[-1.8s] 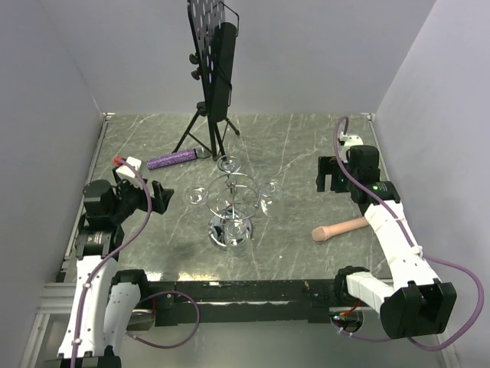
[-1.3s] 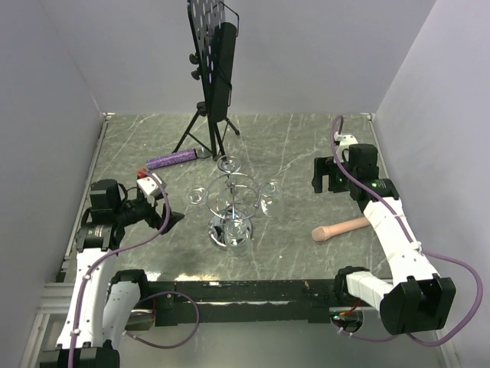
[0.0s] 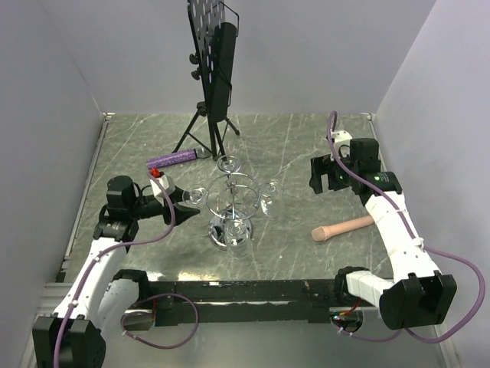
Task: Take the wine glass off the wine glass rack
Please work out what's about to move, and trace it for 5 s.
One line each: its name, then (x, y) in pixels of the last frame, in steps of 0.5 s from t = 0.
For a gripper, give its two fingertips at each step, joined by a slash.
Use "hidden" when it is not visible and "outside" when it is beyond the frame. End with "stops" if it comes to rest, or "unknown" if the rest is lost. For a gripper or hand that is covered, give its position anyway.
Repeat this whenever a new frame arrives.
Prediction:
clear wine glass: (197, 203) (197, 203) (197, 203) (196, 203) (195, 201) (190, 198) (183, 197) (165, 180) (151, 168) (157, 186) (157, 187)
robot's left gripper: (195, 197)/(200, 210) (198, 200)/(201, 209) (200, 202)/(202, 208) (201, 204)/(201, 205) (199, 203)/(199, 205) (194, 197)/(195, 199) (188, 198)/(189, 199) (168, 180)/(169, 180) (149, 160)/(150, 160) (149, 168)/(150, 168) (144, 164)/(144, 163)
robot's right gripper: (311, 183)/(335, 176) (313, 184)/(338, 177) (314, 185)/(339, 177) (314, 185)/(339, 178) (315, 185)/(340, 178) (314, 189)/(339, 182) (313, 189)/(338, 182) (316, 176)/(342, 167) (303, 154)/(327, 132) (262, 152)/(277, 116) (224, 176)/(227, 138)

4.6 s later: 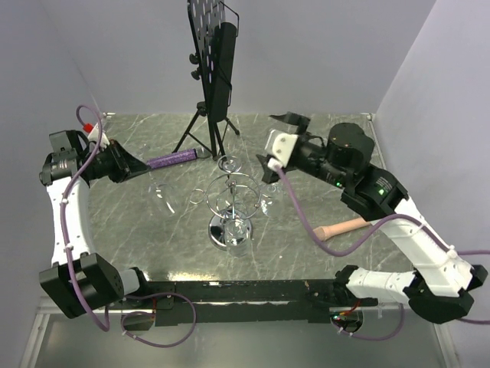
clear wine glass: (158, 189) (157, 187) (154, 185) (152, 185) (152, 189) (152, 190) (152, 190) (152, 190) (152, 190) (153, 186) (165, 174)
robot's left gripper: (150, 168)/(150, 167) (143, 164)/(143, 163) (137, 164)/(136, 163) (140, 171)/(139, 169) (142, 175)/(141, 174) (144, 179)/(143, 178) (144, 179)/(143, 178) (144, 180)/(144, 178) (144, 179)/(144, 178) (147, 188)/(140, 168) (142, 185)/(132, 159)
robot's right gripper: (256, 153)/(269, 116) (221, 178)/(223, 141) (211, 189)/(206, 153) (189, 200)/(181, 167) (175, 202)/(166, 172) (165, 200)/(157, 170) (160, 203)/(151, 172) (157, 206)/(146, 177) (157, 205)/(145, 179) (157, 201)/(147, 176) (165, 188)/(157, 163)

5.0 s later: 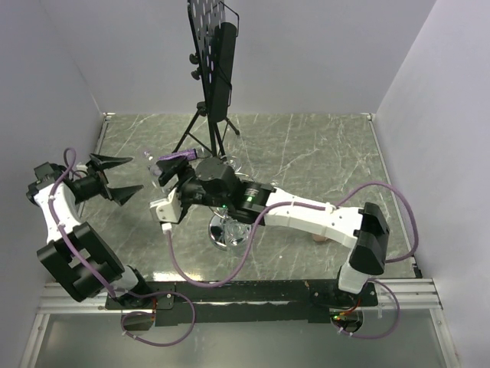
clear wine glass: (161, 174) (213, 168) (252, 166) (296, 137) (322, 135) (327, 140) (326, 147) stops
robot's left gripper: (142, 185)/(132, 159) (134, 180)/(124, 154) (133, 180)/(122, 155) (130, 182)/(123, 156) (132, 183)/(140, 161) (137, 188)/(154, 176) (135, 187)/(153, 176) (135, 185)/(153, 173) (137, 183)/(155, 171) (145, 172)/(163, 167) (155, 166)/(173, 167)
robot's right gripper: (165, 188)/(157, 163) (211, 178)/(211, 146) (259, 188)/(263, 155) (297, 135)/(317, 110) (316, 125)/(337, 114) (324, 134)/(345, 129) (322, 140)/(342, 136) (321, 140)/(341, 136) (321, 135)/(344, 131) (330, 117)/(357, 110) (298, 180)/(315, 165)

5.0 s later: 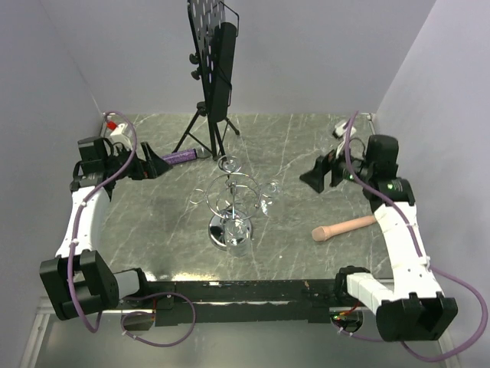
clear wine glass: (271, 199) (271, 199) (271, 199) (271, 199) (271, 199) (275, 199) (279, 200) (281, 197) (281, 178) (282, 157) (281, 140)
robot's left gripper: (154, 166)/(172, 166) (161, 171)/(179, 175) (162, 173)/(180, 176) (162, 173)/(180, 176) (162, 173)/(180, 176) (162, 172)/(180, 175) (162, 168)/(180, 172) (162, 168)/(180, 172) (152, 159)/(173, 167) (133, 94)/(159, 122) (200, 85)/(215, 125)
robot's right gripper: (300, 177)/(317, 162) (287, 216)/(297, 190) (278, 216)/(287, 190) (269, 210)/(278, 186) (263, 211)/(272, 188) (269, 211)/(276, 191) (272, 211)/(281, 191) (273, 207)/(282, 187) (287, 189)/(301, 172) (273, 168)/(283, 153) (267, 161)/(274, 147)

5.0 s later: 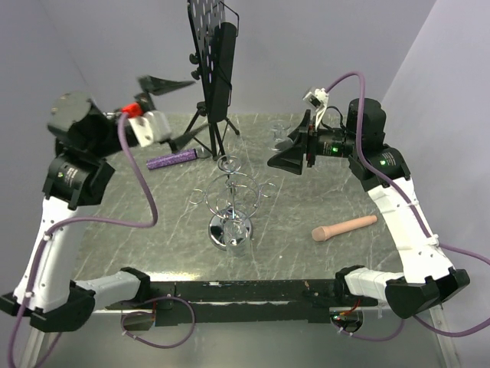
clear wine glass: (281, 140) (280, 142) (276, 147) (274, 150) (272, 150) (269, 150) (266, 152) (262, 155) stops
robot's left gripper: (195, 82)/(210, 122) (245, 109)/(253, 143) (261, 119)/(264, 137) (266, 125)/(267, 139) (267, 132)/(267, 132) (264, 132)/(264, 133) (260, 137)/(260, 138) (258, 138)/(259, 139) (260, 144)/(260, 145) (247, 143)/(247, 144) (245, 142)/(246, 143)
robot's right gripper: (267, 161)/(274, 147) (266, 162)/(272, 148) (264, 169)/(268, 154) (263, 170)/(267, 155) (262, 170)/(267, 155) (261, 170)/(265, 156) (260, 172)/(264, 161) (259, 170)/(264, 161) (257, 168)/(265, 155) (271, 152)/(282, 136) (279, 169)/(294, 141)

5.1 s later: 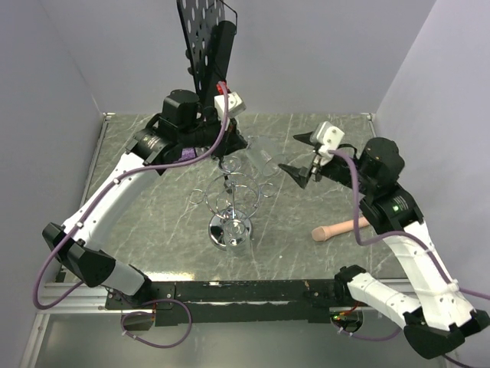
clear wine glass: (260, 153) (263, 151) (264, 148) (295, 147) (334, 152) (355, 168) (357, 171) (355, 170) (353, 167) stops
robot's left gripper: (247, 143)/(247, 144) (249, 144)/(250, 144) (241, 138)/(255, 157) (236, 145)/(249, 169) (233, 148)/(241, 178) (229, 148)/(237, 180) (222, 154)/(230, 185) stops
robot's right gripper: (277, 163)/(292, 136) (269, 145)/(277, 133) (274, 137)/(277, 134) (303, 132)/(306, 130) (344, 147)/(348, 146) (365, 170)/(368, 170) (362, 168)/(365, 168) (359, 168)/(362, 168) (358, 163)/(361, 163) (355, 162)/(363, 163) (358, 157)/(377, 160)

